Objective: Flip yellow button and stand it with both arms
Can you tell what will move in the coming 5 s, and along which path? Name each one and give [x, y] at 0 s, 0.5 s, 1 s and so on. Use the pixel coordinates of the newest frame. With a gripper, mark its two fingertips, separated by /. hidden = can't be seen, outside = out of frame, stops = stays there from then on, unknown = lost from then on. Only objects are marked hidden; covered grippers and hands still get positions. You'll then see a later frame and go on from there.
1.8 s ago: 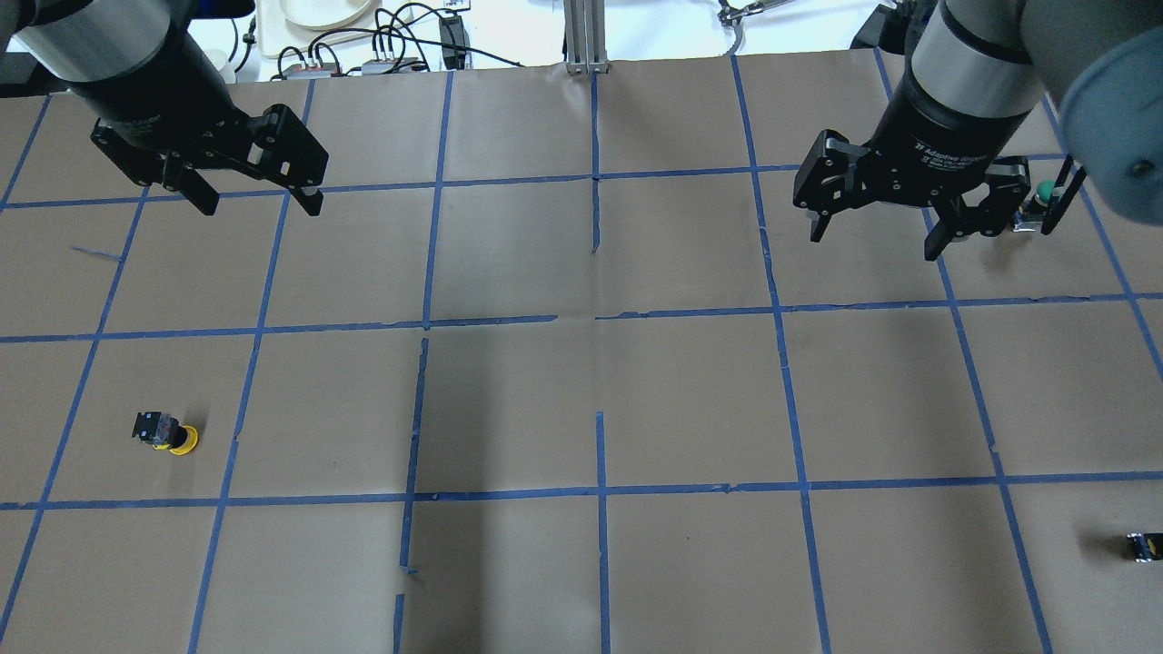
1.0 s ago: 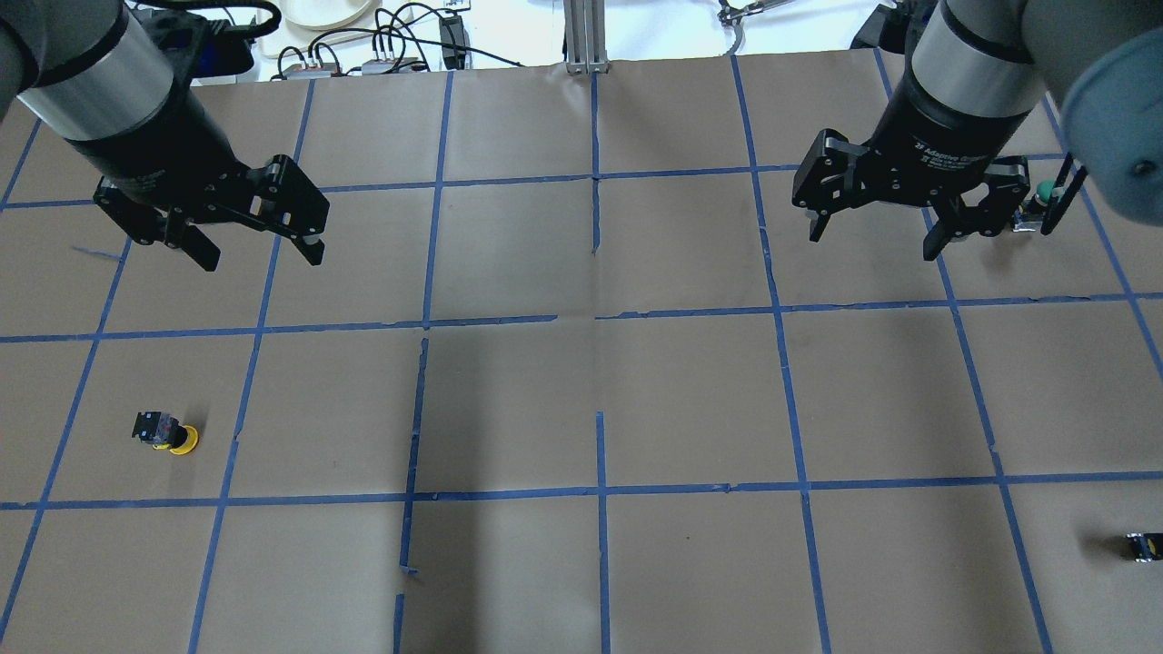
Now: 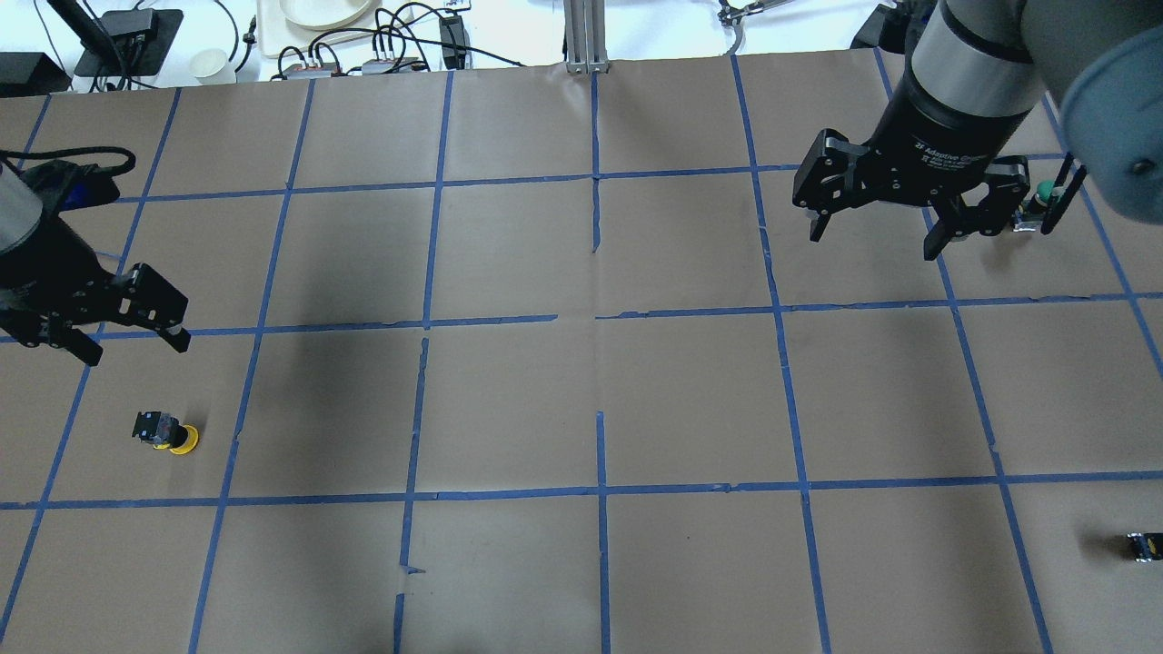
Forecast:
yellow push button: [165, 432] [165, 432] [165, 432] [165, 432] [165, 432] [173, 425] [222, 391] [394, 333] [549, 277] [628, 232] [662, 166]
robot's left gripper: [100, 359]/[182, 346] [105, 401]/[176, 398] [115, 409]/[179, 415] [123, 425]/[183, 430] [143, 431]/[177, 434] [146, 419]/[169, 421] [227, 378]/[249, 378] [397, 308]/[419, 303] [557, 278]/[577, 262] [635, 213]/[647, 184] [651, 179]/[658, 144]
robot's right gripper: [817, 236]/[920, 255] [816, 238]/[919, 256] [815, 240]/[918, 259] [815, 240]/[918, 259] [815, 237]/[918, 256] [819, 234]/[920, 253] [821, 245]/[923, 264] [825, 224]/[921, 260] [775, 164]/[833, 246] [761, 120]/[791, 214] [747, 101]/[769, 201]

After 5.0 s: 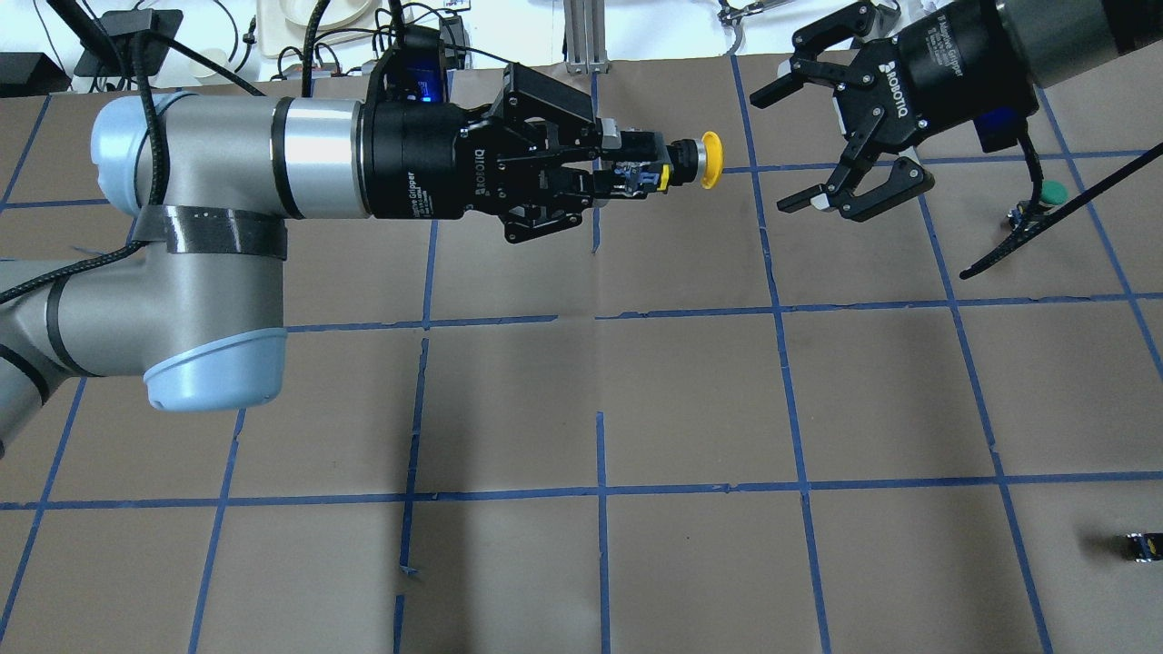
yellow push button: [663, 163] [662, 154] [661, 147] [661, 145] [660, 144] [661, 145] [660, 145] [661, 145] [762, 150] [874, 208] [1006, 276]
robot's left gripper: [651, 178]/[658, 144] [651, 172]/[657, 136] [650, 168]/[655, 132] [651, 168]/[656, 130] [649, 166]/[654, 128] [649, 168]/[654, 130] [649, 168]/[654, 128] [625, 191]/[636, 83] [557, 146]/[555, 38] [489, 133]/[502, 50] [447, 137]/[479, 67]
robot's right gripper: [746, 100]/[768, 200] [723, 84]/[746, 197] [684, 84]/[708, 202] [673, 85]/[696, 203] [675, 95]/[696, 205] [669, 121]/[683, 196] [666, 134]/[677, 189] [672, 131]/[682, 185] [786, 123]/[798, 173] [908, 220]/[940, 250] [1021, 265]/[1060, 272]

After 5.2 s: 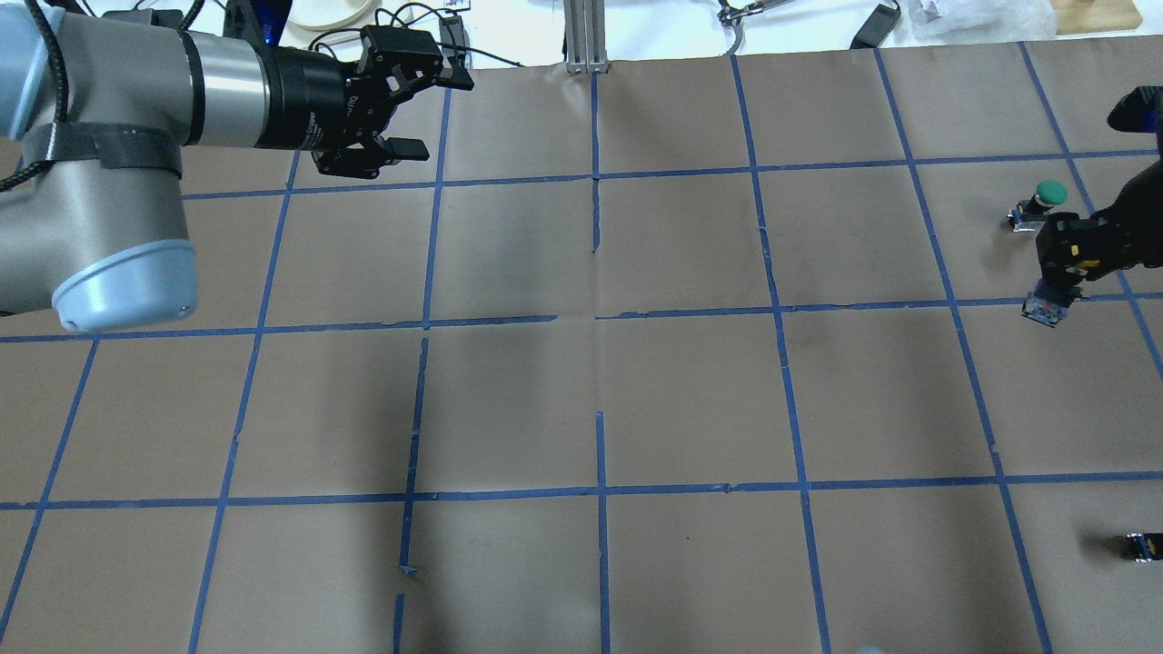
yellow push button: [1052, 296] [1073, 301] [1092, 307] [1095, 310] [1083, 322] [1070, 334] [1071, 346] stops
robot's left gripper: [430, 145]/[469, 81] [330, 164]/[400, 121] [249, 199]/[341, 172] [206, 197]/[305, 184] [218, 198]/[321, 194] [224, 196]/[327, 194] [226, 194]/[329, 191] [232, 191]/[334, 188] [237, 187]/[338, 183] stops
robot's right gripper: [1043, 271]/[1082, 273] [1078, 283]/[1116, 280] [1088, 293]/[1123, 286] [1080, 310]/[1112, 303] [1070, 317]/[1103, 310] [1059, 325]/[1091, 319] [1056, 329]/[1102, 320] [1058, 334]/[1134, 322] [1081, 330]/outside [1109, 272]/outside [1013, 208]/[1107, 227]

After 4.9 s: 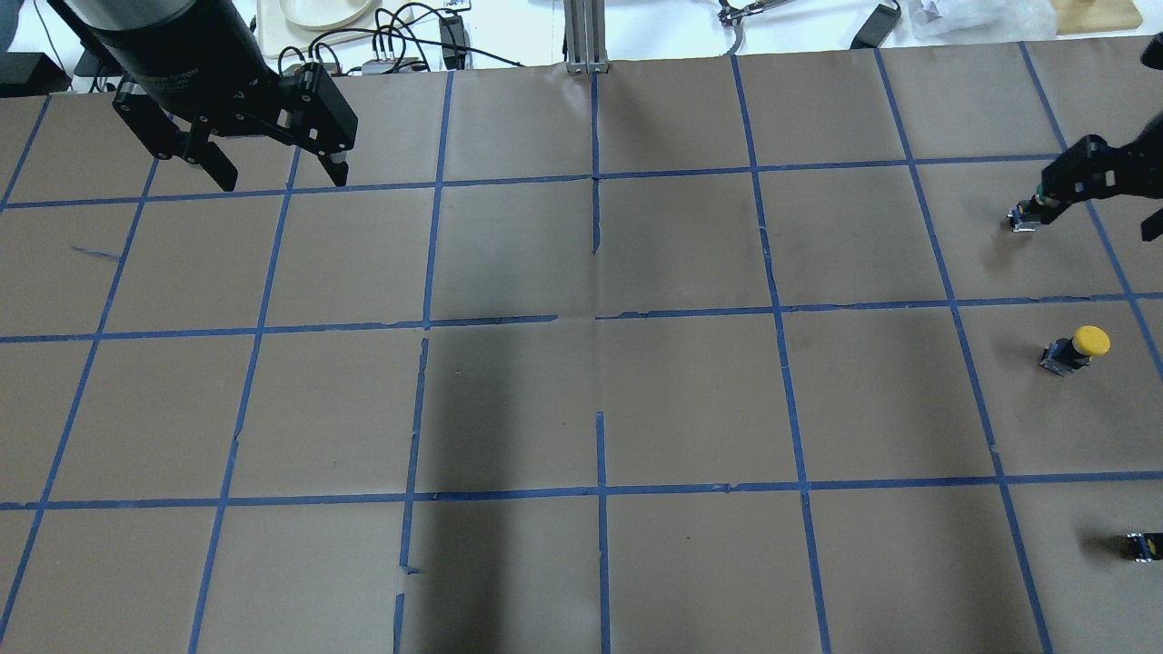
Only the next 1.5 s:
robot's right gripper: [1048, 220]/[1141, 236] [889, 219]/[987, 236] [808, 256]/[912, 267] [812, 279]/[921, 289]

